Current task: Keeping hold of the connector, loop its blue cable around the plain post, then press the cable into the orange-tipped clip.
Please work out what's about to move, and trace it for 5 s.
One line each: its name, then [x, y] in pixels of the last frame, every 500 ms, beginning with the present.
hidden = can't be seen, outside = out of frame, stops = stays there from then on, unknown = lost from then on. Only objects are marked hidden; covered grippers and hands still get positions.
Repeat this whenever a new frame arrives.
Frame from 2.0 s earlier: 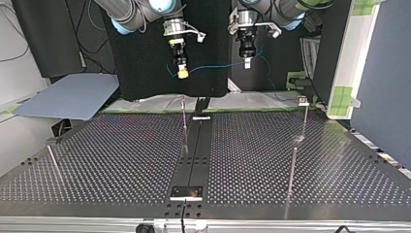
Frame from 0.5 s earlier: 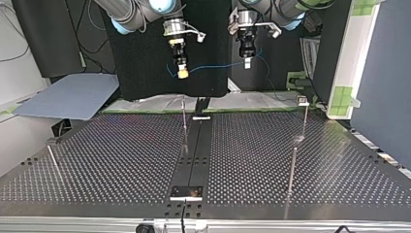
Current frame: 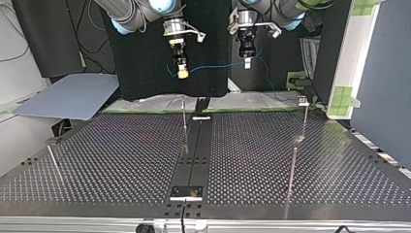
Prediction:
robot's right gripper: [184, 74] [184, 74] [184, 74] [184, 74] [184, 74] [184, 74] [184, 74] [184, 74] [191, 66] [191, 57] [186, 62]

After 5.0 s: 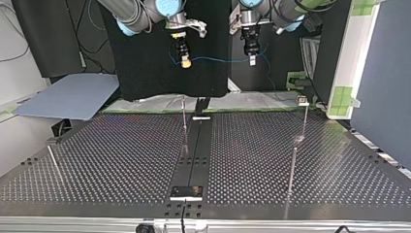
blue cable with connector: [235, 62] [234, 77] [239, 93] [245, 109] [251, 124] [261, 139] [264, 158] [267, 162] [267, 162] [265, 158] [264, 153]
robot's left gripper: [253, 64] [255, 80] [264, 97] [286, 113] [319, 130] [331, 149] [346, 174] [340, 175] [329, 175] [316, 170] [305, 165]
robot's right gripper: [186, 62] [185, 83] [171, 106] [167, 118] [172, 124] [181, 137] [179, 159] [184, 161] [190, 160] [193, 152] [199, 135]

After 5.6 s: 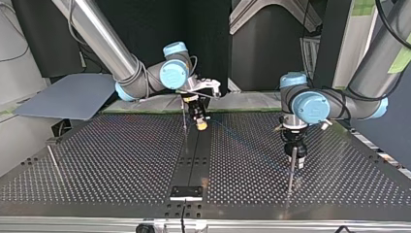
blue cable with connector: [262, 148] [261, 144] [260, 139] [258, 135] [255, 132] [252, 128] [249, 123] [246, 117] [247, 116] stops
robot's right gripper: [202, 122] [207, 109] [208, 99] [199, 95] [191, 88] [182, 78] [178, 63] [175, 51] [174, 55] [171, 55] [169, 53]

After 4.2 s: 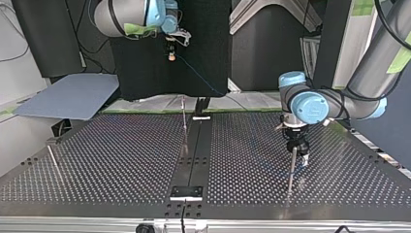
blue cable with connector: [247, 116] [247, 114] [247, 113] [251, 114] [254, 116] [255, 118] [256, 119] [257, 120] [259, 122] stops
robot's left gripper: [300, 161] [300, 161] [300, 161] [300, 160] [300, 160] [300, 159] [301, 159] [303, 155] [308, 149] [318, 148] [320, 148]
robot's right gripper: [172, 56] [170, 53] [167, 54] [168, 68] [164, 78] [159, 86] [159, 82] stops

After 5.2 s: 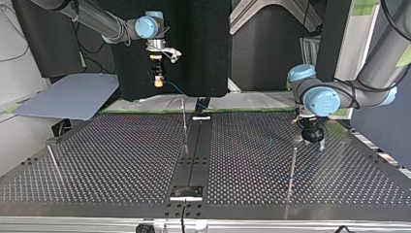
robot's left gripper: [316, 146] [302, 136] [301, 131] [294, 120] [306, 110] [314, 130] [346, 143] [361, 153] [336, 164] [321, 151] [323, 143]

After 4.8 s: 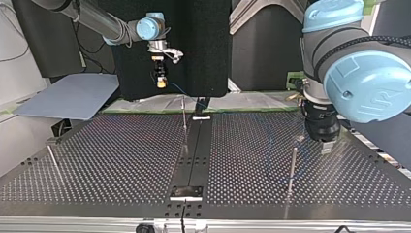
robot's left gripper: [323, 143] [321, 142] [294, 146] [260, 151] [237, 145] [253, 148] [258, 146] [268, 142] [268, 137] [268, 131] [266, 125]

